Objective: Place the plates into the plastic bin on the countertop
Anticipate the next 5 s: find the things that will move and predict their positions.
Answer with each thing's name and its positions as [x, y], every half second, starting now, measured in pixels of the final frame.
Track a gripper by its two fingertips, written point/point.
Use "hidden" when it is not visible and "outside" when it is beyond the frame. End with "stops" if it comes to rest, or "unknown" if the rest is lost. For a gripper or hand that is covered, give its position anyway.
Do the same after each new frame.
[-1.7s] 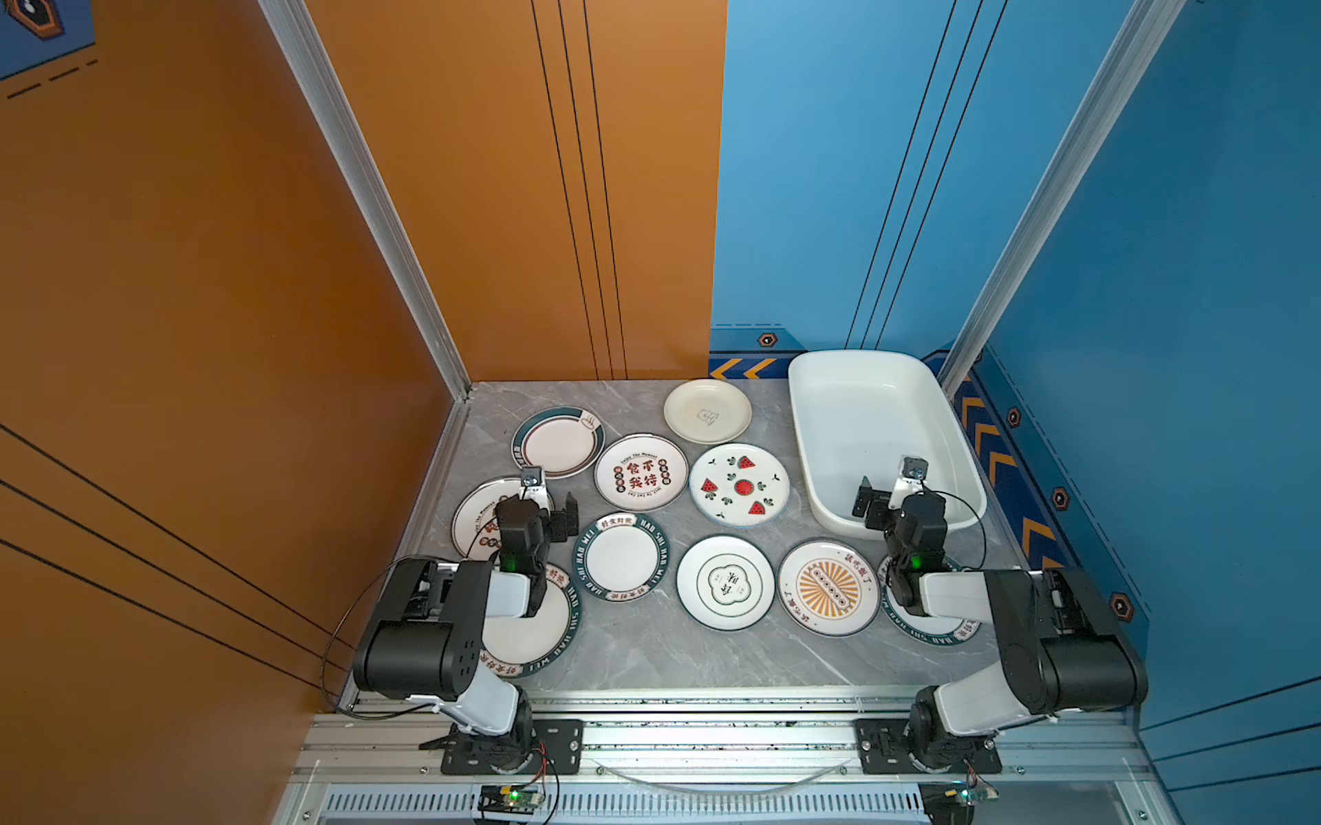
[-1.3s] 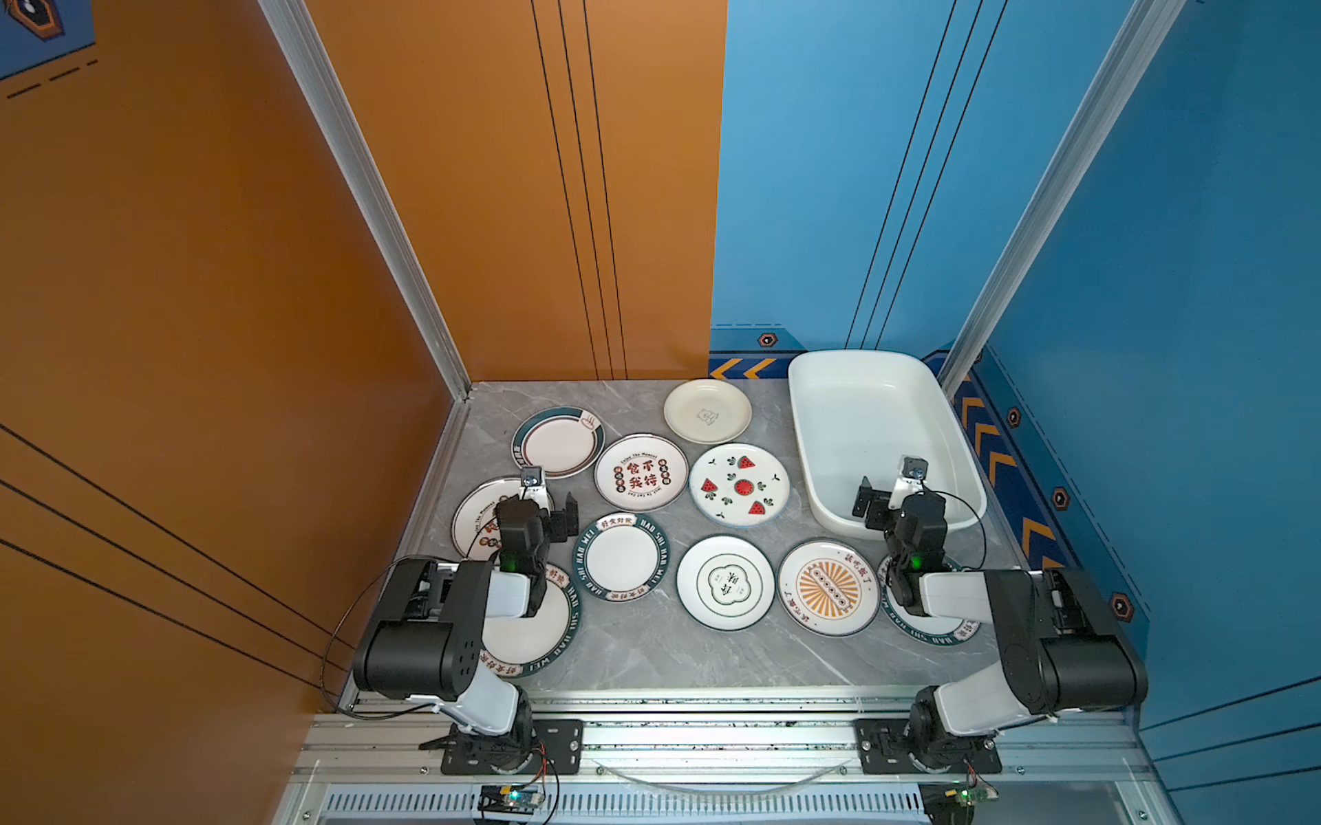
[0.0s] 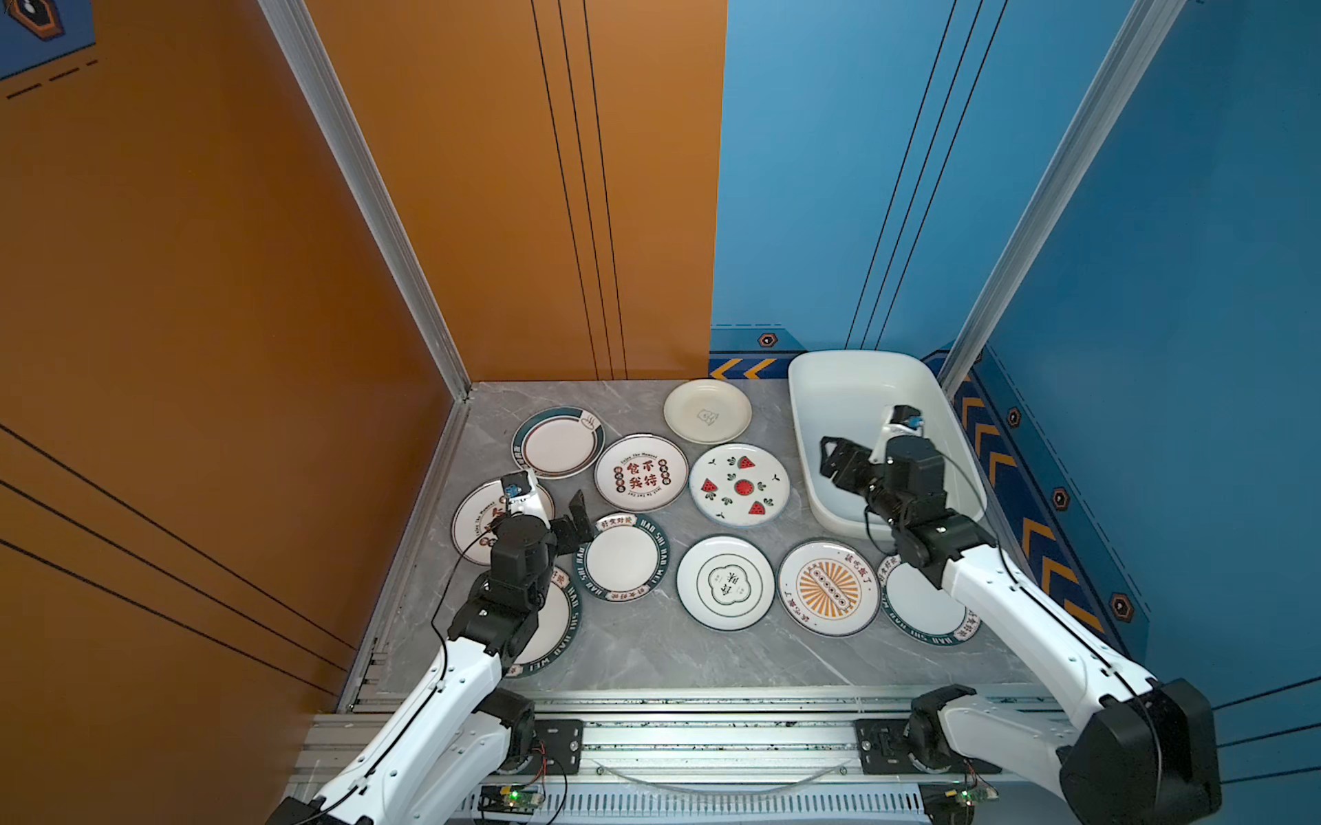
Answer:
green-rimmed white plate: [621, 557] [621, 557] [621, 557] [618, 559] [620, 552] [645, 519] [666, 490] [663, 479] [654, 477] [661, 481] [669, 483]
robot's left gripper: [527, 505]/[580, 494] [523, 519]/[576, 505] [519, 526]/[571, 510] [519, 527]/[570, 511] [521, 527]/[572, 511] [544, 518]/[592, 505] [580, 507]/[617, 496] [609, 492]/[633, 484] [626, 486]/[636, 482] [636, 478]/[637, 477] [645, 479]/[646, 478]
robot's right gripper: [822, 441]/[858, 455] [658, 484]/[675, 486] [658, 524]/[677, 524] [647, 548]/[659, 548] [654, 545]/[657, 546] [691, 515]/[693, 515] [711, 477]/[713, 478] [710, 471]/[712, 472] [699, 474]/[701, 475] [702, 477]/[706, 479] [691, 469]/[692, 469]

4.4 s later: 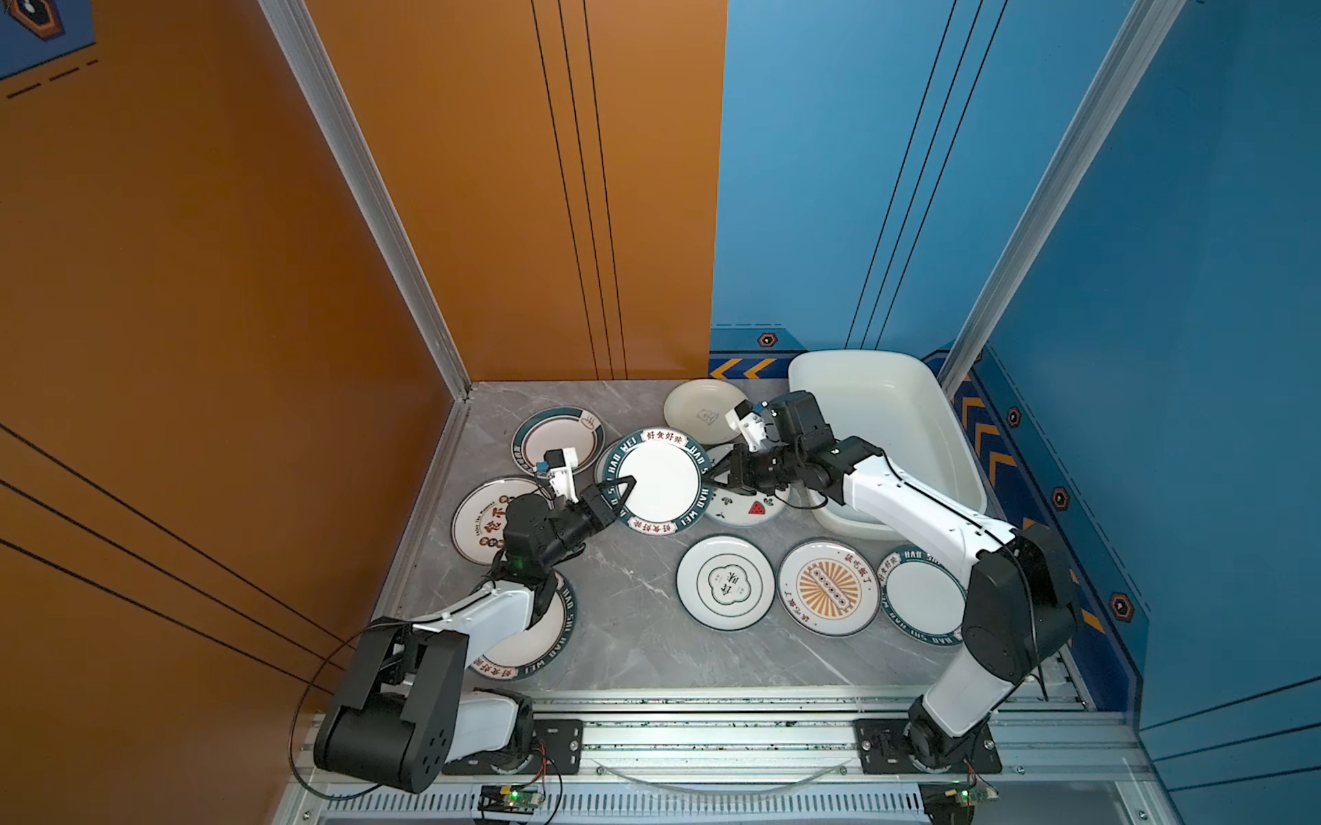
green-rimmed white plate: [658, 481] [666, 483] [705, 468] [843, 397] [848, 416] [838, 411] stops
robot's left gripper: [633, 483]/[635, 482] [646, 480]/[647, 478] [640, 486]/[656, 476] [577, 492]/[614, 476] [579, 513]/[612, 492] [581, 509]/[614, 489] [587, 514]/[618, 491] [602, 512]/[625, 494] [611, 495]/[621, 486] stops
robot's right gripper: [702, 480]/[704, 480] [690, 471]/[695, 474] [710, 466]/[712, 467] [877, 393]/[878, 395] [868, 419]/[870, 421] [849, 413]/[858, 425] [857, 412]/[879, 429] [876, 422]/[899, 439] [840, 438]/[863, 452] [819, 453]/[842, 466] [768, 448]/[793, 461]

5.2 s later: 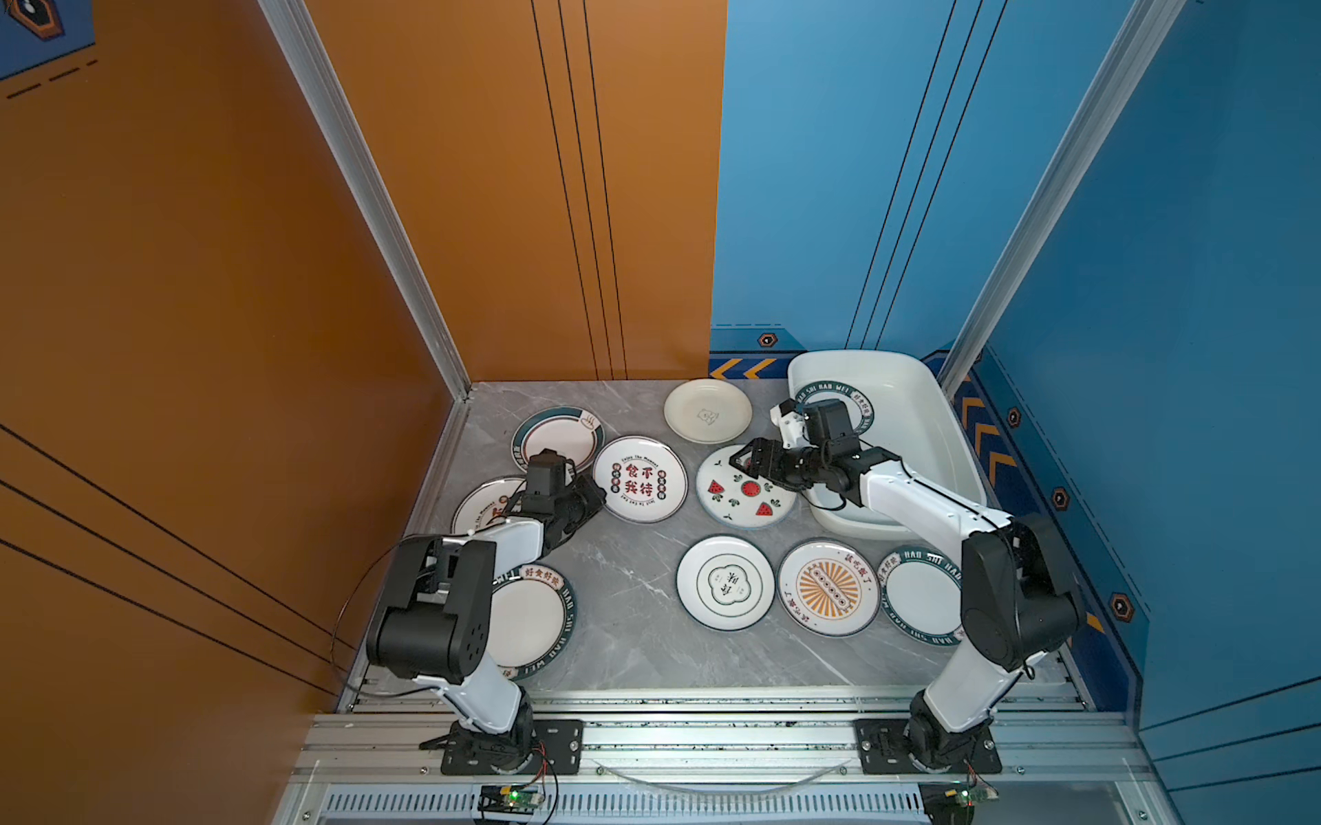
white plate with red characters: [640, 478] [642, 473] [652, 466] [659, 456] [755, 406] [864, 386] [871, 390] [848, 394] [844, 400] stops
robot's left gripper: [603, 493]/[605, 492] [597, 487]/[599, 485] [609, 485]/[610, 484] [616, 475]/[618, 473] [627, 479]/[651, 465] [652, 482]/[686, 470] [677, 482]/[713, 474] [678, 492]/[713, 484] [680, 490]/[714, 482] [683, 491]/[716, 483] [692, 491]/[722, 484]
robot's right gripper: [731, 461]/[759, 471] [691, 465]/[716, 473] [679, 469]/[693, 476] [681, 458]/[682, 460] [759, 421]/[761, 423] [899, 393]/[901, 396] [884, 398]/[886, 402] [862, 399]/[865, 402] [858, 410]/[868, 422] [856, 415]/[873, 429] [860, 425]/[880, 438]

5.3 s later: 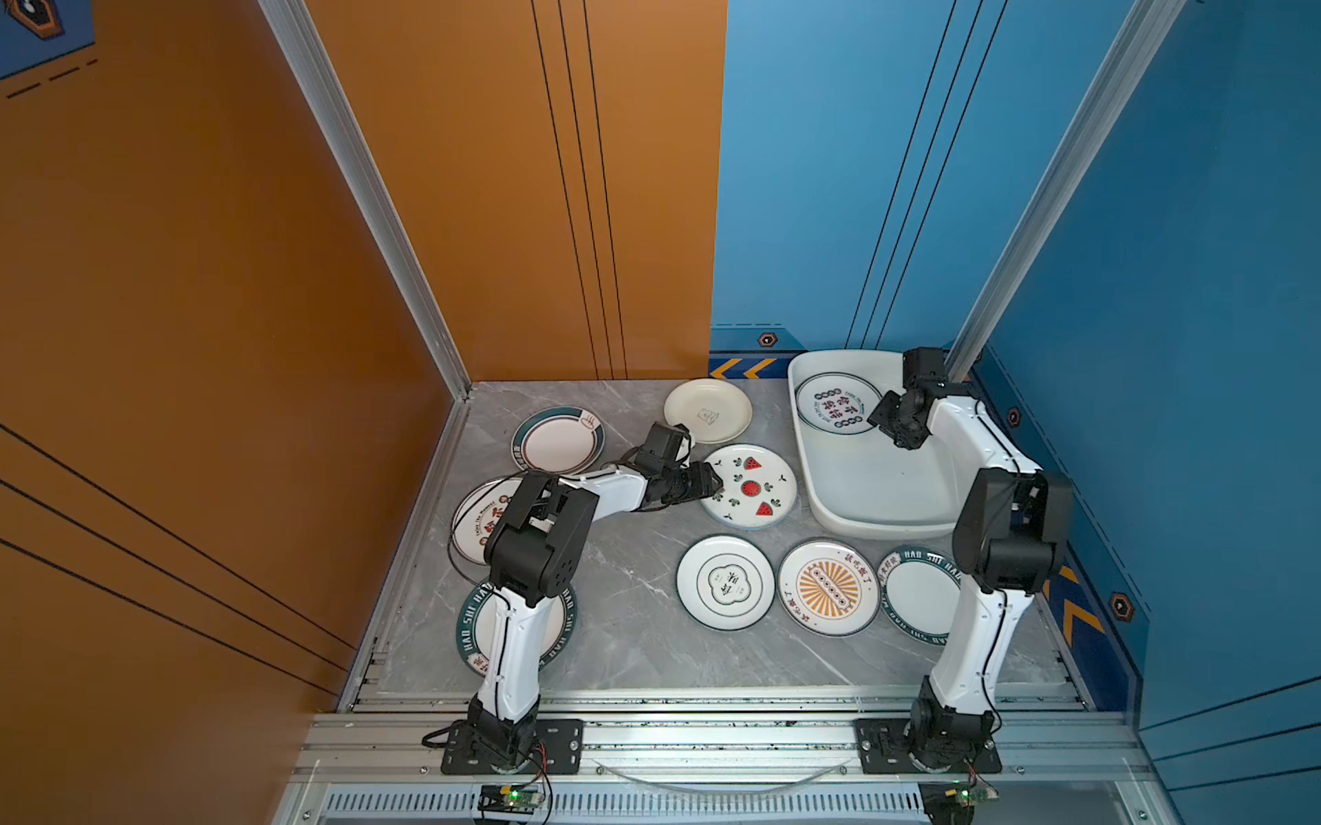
watermelon pattern plate: [747, 487] [755, 487] [744, 498] [706, 481] [707, 470] [719, 457] [772, 433] [825, 409] [866, 391] [859, 392] [850, 397]
robot's left gripper: [702, 490]/[723, 484] [710, 492]/[713, 490] [699, 491]/[701, 490] [661, 474]/[664, 472] [654, 452]/[657, 450] [655, 454]/[657, 453] [648, 456]/[656, 452] [644, 456]/[679, 441] stops
robot's right gripper: [876, 421]/[897, 435] [879, 439]/[900, 455] [843, 456]/[865, 470] [771, 471]/[797, 484] [745, 460]/[769, 473] [732, 458]/[742, 467] [732, 448]/[734, 451] [832, 417]/[835, 420] [914, 380]/[918, 384] [884, 391]/[887, 395] [874, 393]/[879, 398]

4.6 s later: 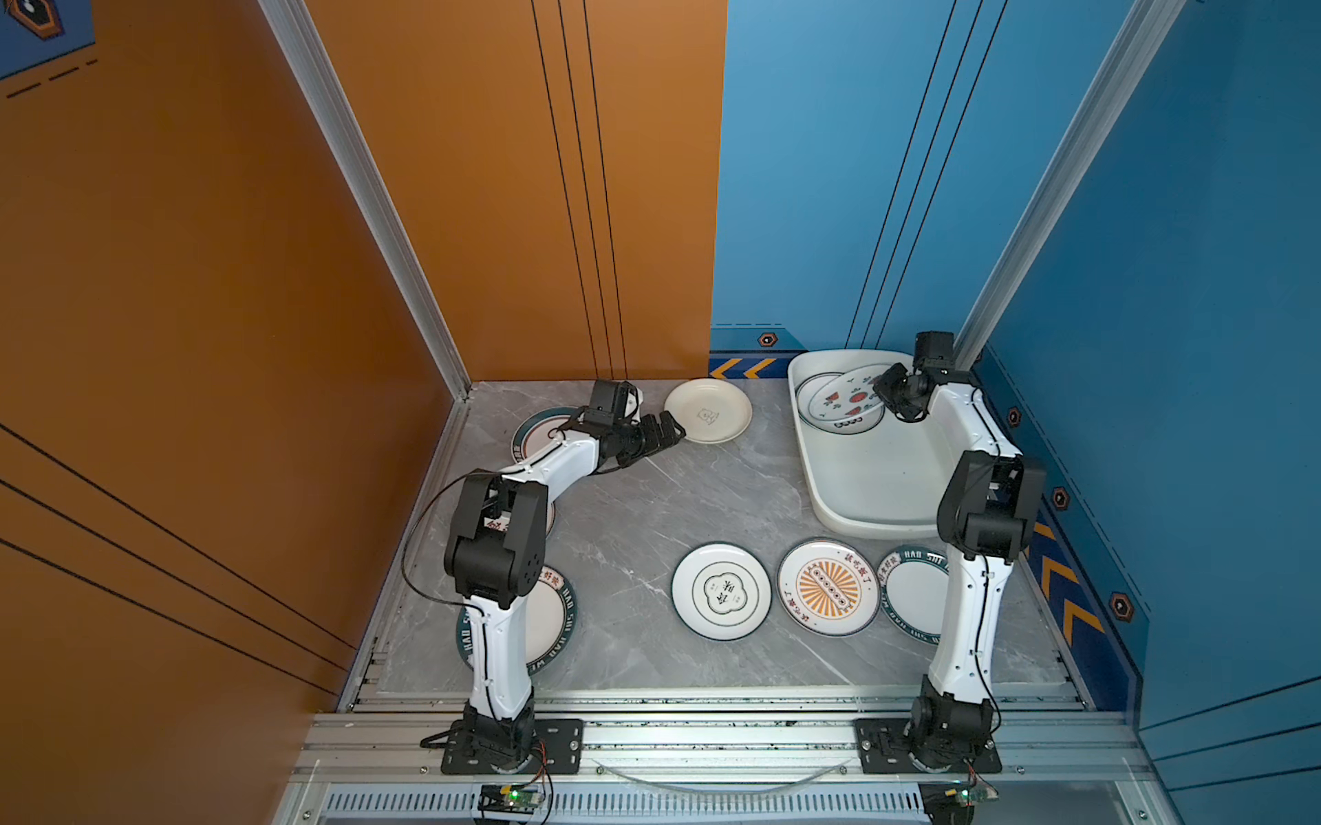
robot's left gripper: [650, 449]/[685, 433] [645, 457]/[680, 440] [642, 457]/[676, 440] [658, 460]/[694, 446] [737, 485]/[771, 496] [768, 523]/[790, 536] [781, 545]/[798, 557] [780, 555]/[796, 565] [788, 566]/[795, 571] [795, 565]/[797, 566] [779, 533]/[780, 534]
robot's right gripper: [880, 392]/[883, 396] [870, 396]/[876, 402] [866, 408]/[880, 420] [861, 414]/[882, 428] [899, 373]/[933, 395] [909, 435]/[940, 459] [905, 447]/[936, 470] [906, 446]/[937, 469] [905, 449]/[936, 472] [898, 455]/[928, 477] [867, 463]/[892, 484]

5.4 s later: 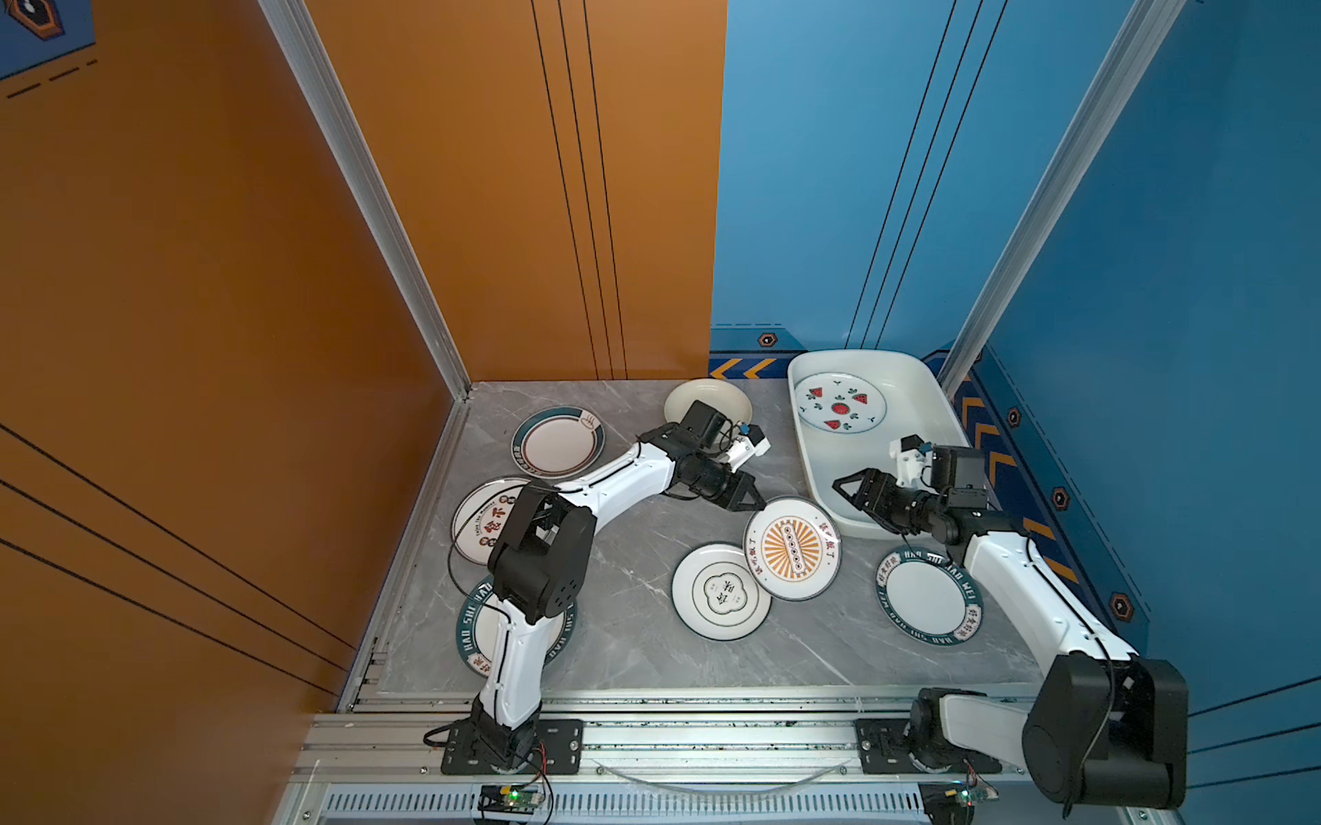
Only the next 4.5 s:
orange sunburst plate: [793, 549] [789, 543] [785, 536] [778, 525] [781, 500] [833, 464] [903, 464] [906, 467] [902, 472] [898, 478]
robot's left gripper: [764, 507]/[765, 508] [756, 502]/[757, 503] [752, 494]/[753, 494] [749, 477]/[751, 478] [742, 468]/[743, 468] [710, 463]/[744, 474] [623, 493]/[667, 493] [625, 526]/[670, 527] [631, 523]/[675, 525] [636, 528]/[679, 530]
robot's right gripper: [834, 485]/[856, 501] [820, 501]/[843, 511] [811, 521]/[830, 530] [798, 522]/[805, 526] [798, 514]/[799, 515] [862, 446]/[864, 448] [929, 468]/[932, 471] [931, 475]/[933, 477] [927, 476]/[935, 483] [923, 495]/[936, 505]

